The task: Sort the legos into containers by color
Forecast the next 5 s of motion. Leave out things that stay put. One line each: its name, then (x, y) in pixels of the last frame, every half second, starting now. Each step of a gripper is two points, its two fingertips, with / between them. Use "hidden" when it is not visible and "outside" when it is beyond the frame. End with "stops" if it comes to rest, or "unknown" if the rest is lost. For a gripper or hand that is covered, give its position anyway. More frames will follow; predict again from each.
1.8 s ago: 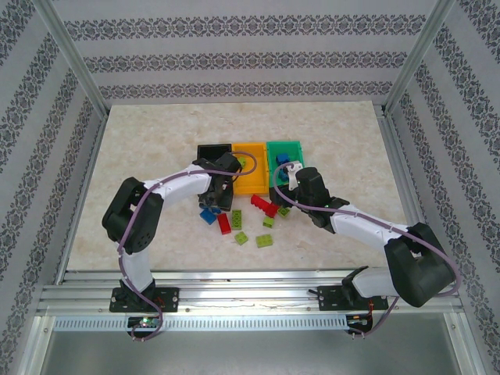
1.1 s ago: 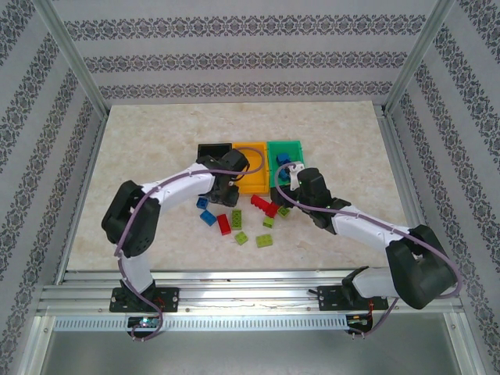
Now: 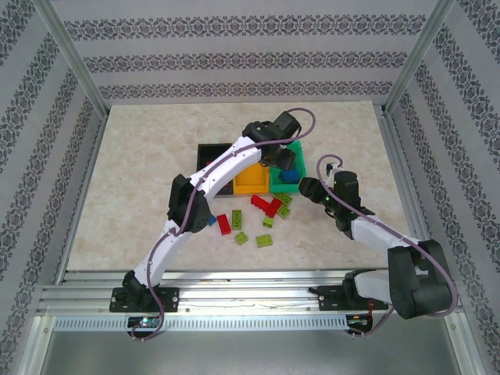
small blue lego brick: hidden (202, 203) hidden hidden hidden hidden hidden hidden hidden hidden (277, 173)
robot's left gripper: (270, 160)/(285, 164) (222, 187)/(240, 192) (190, 205)/(212, 207) (196, 205)/(211, 207) (201, 202)/(209, 203) (230, 187)/(238, 187) (271, 159)/(279, 160) (269, 159)/(286, 162) (220, 196)/(240, 200) (194, 211)/(216, 213) (196, 213)/(219, 218)
robot's right gripper: (302, 181)/(312, 185) (298, 182)/(309, 186) (293, 186)/(303, 188) (293, 186)/(303, 188) (293, 186)/(303, 188) (297, 184)/(308, 187) (306, 182)/(316, 186) (305, 183)/(315, 188) (303, 185)/(313, 190) stops

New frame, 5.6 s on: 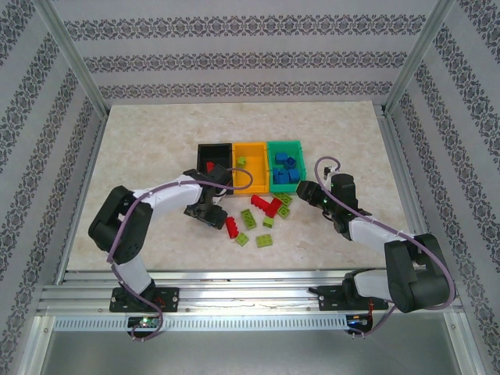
robot's left gripper: (197, 215)/(216, 224) (203, 217)/(213, 222) (219, 193)/(231, 196) (261, 151)/(272, 153) (269, 147)/(287, 150) (246, 165)/(266, 170) (201, 166)/(220, 166) (191, 167)/(209, 164) (185, 168)/(203, 164) (185, 166)/(202, 163) (179, 165)/(197, 161)
robot's right gripper: (299, 185)/(309, 189) (298, 185)/(308, 189) (298, 185)/(308, 189) (299, 185)/(309, 189) (301, 185)/(311, 189) (299, 186)/(309, 190) (288, 188)/(299, 190) (251, 207)/(262, 204) (226, 225)/(237, 221) (228, 226)/(233, 223) (214, 189)/(219, 187)

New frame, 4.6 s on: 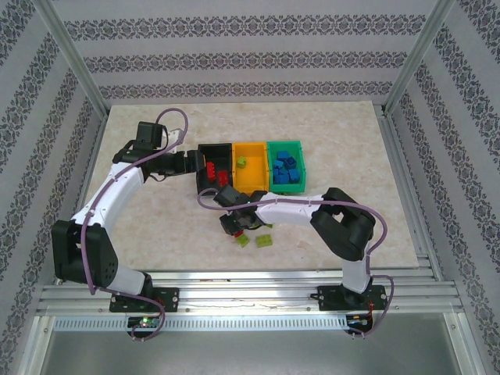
red lego brick: (235, 227) hidden (221, 162) stops
red lego brick: hidden (260, 203) (260, 203) hidden hidden hidden hidden hidden (208, 177) stops
robot's left gripper: (185, 166)/(202, 163) (175, 164)/(192, 159) (168, 163)/(184, 156) (170, 163)/(186, 156) (171, 164)/(187, 157) stops
robot's right gripper: (229, 226)/(233, 223) (212, 177)/(218, 175) (216, 175)/(226, 173) (249, 201)/(259, 198) (258, 205)/(268, 201) (259, 205)/(265, 202) (247, 199)/(252, 196) (216, 173)/(224, 170) (233, 186)/(243, 183) (268, 210)/(278, 208) (269, 214)/(280, 212)

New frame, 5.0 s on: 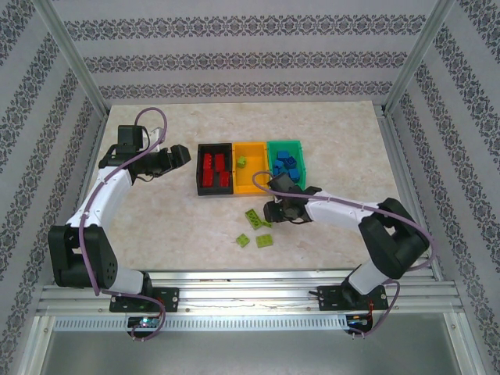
red lego brick: hidden hidden (259, 211) (259, 212) hidden hidden (216, 177) stops
robot's right gripper: (269, 214)/(280, 212) (251, 211)/(261, 208) (256, 202)/(269, 200) (253, 209)/(268, 206) (252, 212)/(257, 211) (219, 162)/(229, 160) (234, 185)/(245, 182) (265, 217)/(278, 214) (265, 226)/(278, 222) (265, 224)/(273, 221) (254, 183)/(263, 181)

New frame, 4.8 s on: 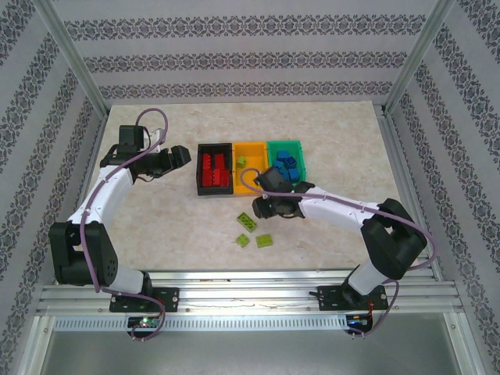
small green lego brick: hidden (323, 199) hidden hidden hidden hidden hidden hidden hidden (254, 178) (254, 176)
robot's right gripper: (259, 208)/(267, 206) (250, 169)/(261, 167) (280, 190)/(293, 188) (315, 193)/(328, 195) (316, 197)/(329, 199) (318, 196)/(332, 197) (319, 198)/(327, 198) (297, 180)/(305, 180) (253, 166)/(267, 165) (284, 205)/(300, 204) (279, 197)/(296, 196)

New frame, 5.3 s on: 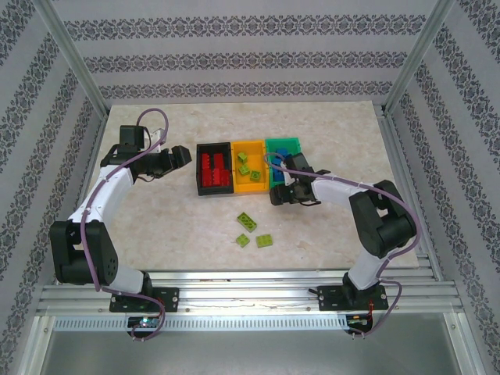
small green lego brick: (244, 170) (241, 168) (237, 166) (237, 166) (237, 166) (237, 166) (237, 166) (237, 164) (236, 162) stops
robot's right gripper: (274, 198)/(291, 196) (260, 201)/(276, 197) (241, 210)/(255, 204) (251, 201)/(267, 197) (252, 199)/(261, 197) (266, 212)/(271, 211) (251, 182)/(256, 180) (242, 173)/(254, 170) (250, 213)/(262, 208) (244, 223)/(256, 217) (242, 225)/(254, 219)

